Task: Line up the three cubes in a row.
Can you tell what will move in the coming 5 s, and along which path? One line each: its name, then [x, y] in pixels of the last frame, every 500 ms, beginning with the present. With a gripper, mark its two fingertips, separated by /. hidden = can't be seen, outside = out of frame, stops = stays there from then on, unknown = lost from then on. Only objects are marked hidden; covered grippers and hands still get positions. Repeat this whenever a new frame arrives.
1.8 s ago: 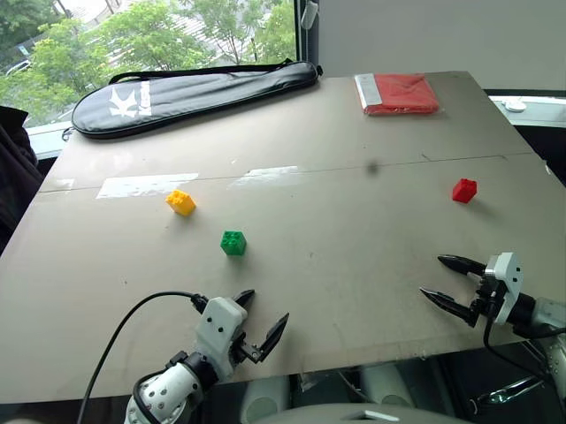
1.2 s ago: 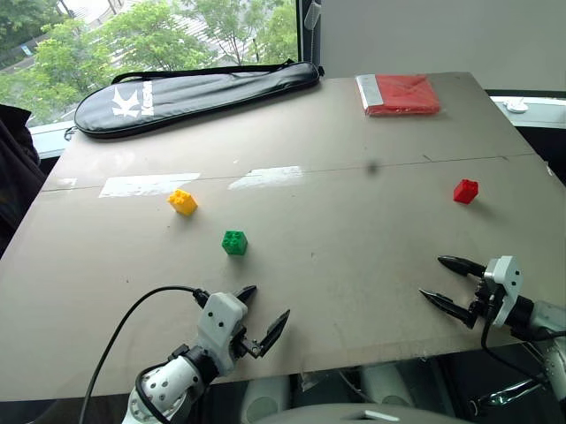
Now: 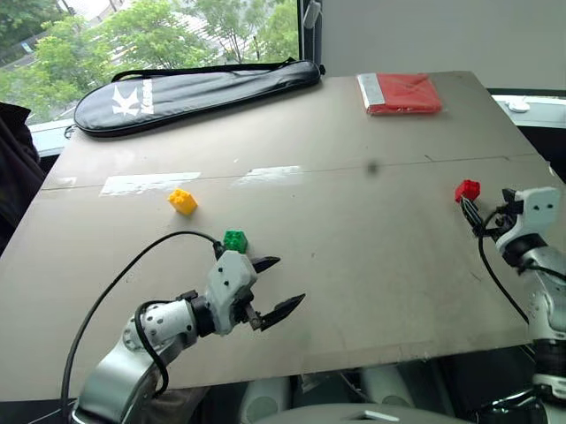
red cube: [467, 192] [466, 190] [430, 213] [392, 228] [382, 227] [381, 227] [381, 227] [383, 228] stops
green cube: [234, 243] hidden [232, 242] [232, 242] [232, 242] [232, 242] [233, 241] [236, 240] [238, 240] [268, 238] [311, 237]
left gripper: [280, 259]/[306, 294] [296, 238]/[318, 278] [295, 238]/[316, 279] [288, 245]/[307, 285] [286, 246]/[303, 287] [279, 250]/[299, 288] [229, 244]/[266, 267] [218, 239]/[258, 250] [222, 234]/[260, 237] [258, 232]/[283, 239] [309, 230]/[322, 245]
right gripper: [502, 189]/[461, 197] [484, 187]/[456, 191] [440, 208]/[416, 213] [401, 223]/[378, 226] [396, 224]/[360, 227] [405, 232]/[364, 239] [400, 253]/[373, 281] [389, 253]/[371, 297] [387, 248]/[370, 294] [398, 245]/[378, 288] [412, 248]/[390, 287]

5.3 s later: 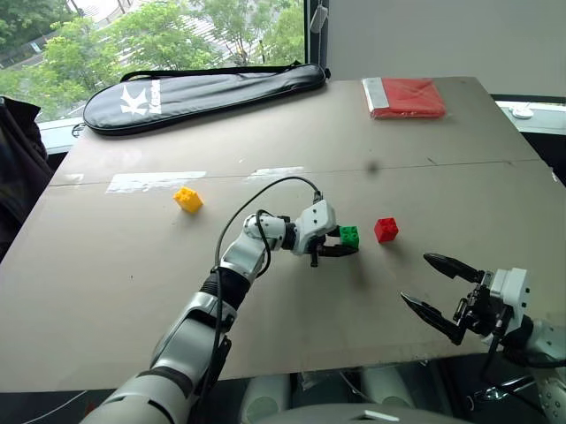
yellow cube: [187, 200] [190, 199] [184, 201] [177, 204] [183, 201] [189, 197] [188, 197] [246, 217] [291, 232] [299, 235] [307, 239]
left gripper: [353, 230]/[359, 250] [360, 227]/[366, 246] [343, 225]/[350, 249] [322, 221]/[330, 253] [236, 223]/[259, 245] [179, 200]/[212, 211] [183, 191]/[207, 201] [253, 211]/[263, 223] [299, 223]/[304, 242] [302, 222]/[307, 246] [305, 220]/[311, 251]
right gripper: [424, 255]/[401, 292] [429, 256]/[404, 294] [426, 253]/[401, 291] [422, 249]/[398, 288] [404, 229]/[383, 273] [391, 222]/[372, 266] [392, 225]/[372, 267] [397, 232]/[376, 274] [399, 238]/[380, 279] [402, 241]/[382, 281] [405, 244]/[383, 283]

